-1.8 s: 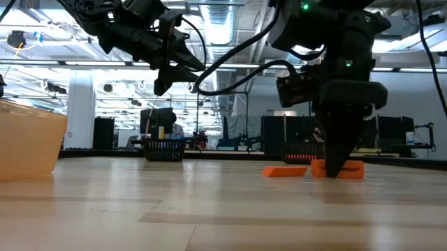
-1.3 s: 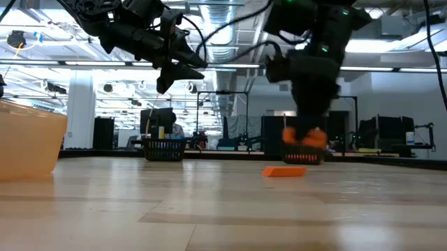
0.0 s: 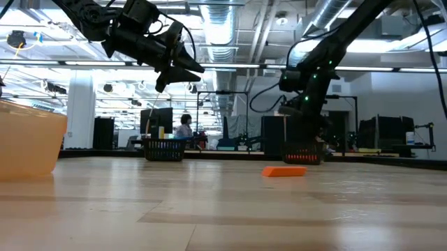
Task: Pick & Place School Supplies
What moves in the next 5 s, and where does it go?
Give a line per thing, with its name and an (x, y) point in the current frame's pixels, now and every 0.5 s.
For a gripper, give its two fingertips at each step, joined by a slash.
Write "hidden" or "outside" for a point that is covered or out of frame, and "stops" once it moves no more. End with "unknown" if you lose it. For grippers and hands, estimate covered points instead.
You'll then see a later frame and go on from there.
robot's left gripper: (201, 79)/(204, 72) (215, 55)/(216, 46) (232, 58)/(233, 52) (252, 73)/(252, 63) (264, 80)/(264, 79) (272, 116)/(272, 116) (286, 148)/(286, 148) (287, 149)/(287, 148) (281, 165)/(281, 165) (280, 167)/(280, 167) (272, 178)/(271, 178)
robot's right gripper: (292, 154)/(300, 155) (279, 71)/(287, 77) outside/(289, 6) outside outside outside outside stops

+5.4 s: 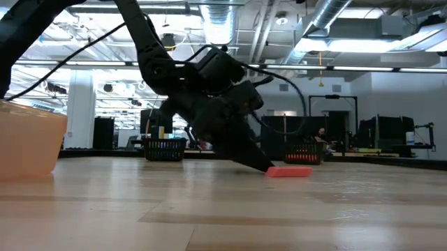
robot's left gripper: (270, 175)/(270, 175) (275, 137)/(275, 137) (300, 104)/(300, 104) (305, 102)/(305, 102) (304, 100)/(304, 100) (298, 97)/(298, 97) (296, 104)/(296, 104) (294, 107)/(294, 107) (295, 106)/(295, 106) (300, 96)/(300, 95) (306, 135)/(306, 134)

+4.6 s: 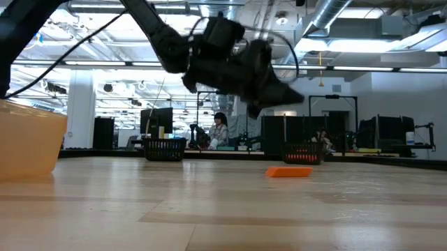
robot's left gripper: (302, 98)/(303, 98) (299, 143)/(299, 143) (286, 150)/(286, 150) (285, 152)/(285, 152) (283, 157)/(283, 157) (280, 163)/(280, 163) (274, 184)/(274, 184) (270, 191)/(270, 191) (266, 198)/(266, 198) (267, 194)/(267, 194) (274, 187)/(274, 187)

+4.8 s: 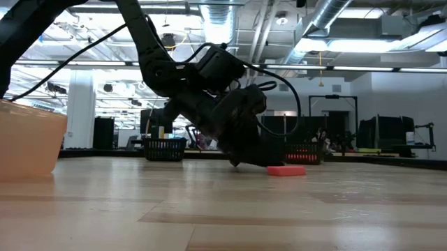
robot's left gripper: (269, 191)/(269, 191) (279, 165)/(279, 165) (287, 155)/(287, 155) (279, 170)/(279, 170) (269, 176)/(269, 176) (279, 171)/(279, 171) (281, 166)/(281, 166) (283, 167)/(283, 167) (268, 183)/(268, 183) (264, 184)/(264, 184) (260, 168)/(261, 167)

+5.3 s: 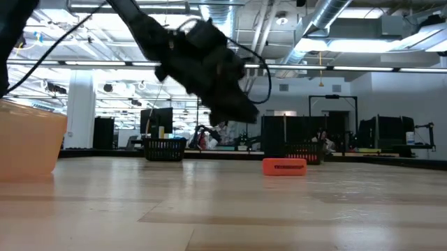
orange eraser: (284, 167) (284, 167) (284, 167) (284, 167) (284, 167) (284, 167) (285, 163) (286, 160) (270, 105) (281, 86) (299, 105)
robot's left gripper: (256, 121)/(257, 115) (254, 115)/(258, 102) (277, 131)/(285, 119) (269, 153)/(277, 144) (263, 167)/(272, 159) (269, 173)/(279, 165) (275, 183)/(281, 179) (284, 166)/(285, 164) (274, 104)/(275, 103) (282, 87)/(283, 86) (301, 109)/(303, 108)

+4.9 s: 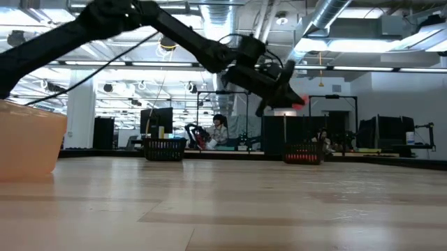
orange eraser: (300, 102) (299, 116) (300, 152) stops
robot's left gripper: (300, 103)/(302, 102) (300, 116)/(301, 115) (298, 116)/(305, 107) (319, 74)/(323, 64) outside outside outside outside (124, 28)/(120, 18) (127, 33)/(122, 22) (130, 46)/(127, 37)
robot's right gripper: outside outside outside outside outside outside outside outside (370, 23)/(366, 33) (342, 72)/(339, 80) (341, 86)/(338, 94)

